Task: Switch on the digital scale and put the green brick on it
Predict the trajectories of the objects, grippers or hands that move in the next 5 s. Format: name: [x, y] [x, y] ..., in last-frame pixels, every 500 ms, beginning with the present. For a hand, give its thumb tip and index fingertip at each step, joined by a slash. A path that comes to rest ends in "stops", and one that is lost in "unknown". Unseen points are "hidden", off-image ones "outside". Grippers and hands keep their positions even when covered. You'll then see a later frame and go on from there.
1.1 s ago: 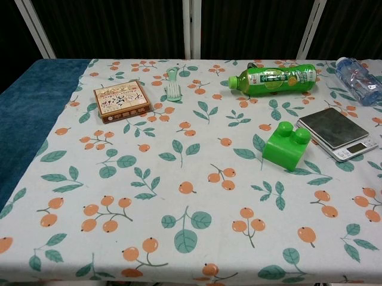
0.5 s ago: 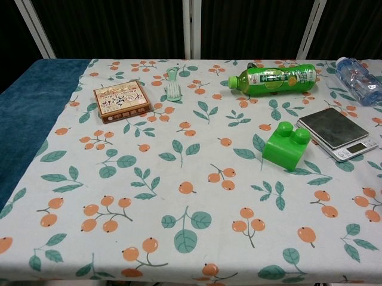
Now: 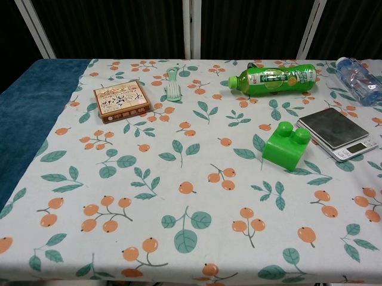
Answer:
robot hand: outside outside outside [381, 159]/[359, 132] [381, 172]/[346, 147] [381, 176]/[342, 151] [380, 176]/[342, 153] [378, 176]/[340, 154] [378, 176]/[340, 154] [371, 139]/[340, 106] [345, 132]/[306, 82]

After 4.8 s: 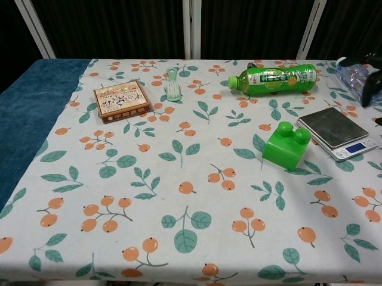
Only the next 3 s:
green toy brick: [286, 146] [286, 145] [282, 134] [298, 119] [340, 108] [341, 118] [337, 114]
robot hand: [365, 106]/[340, 64] [326, 153]/[276, 99] [303, 147]/[268, 110] [307, 135]/[283, 108] [347, 125]/[325, 97] [354, 132]/[329, 96] [361, 125]/[328, 70]

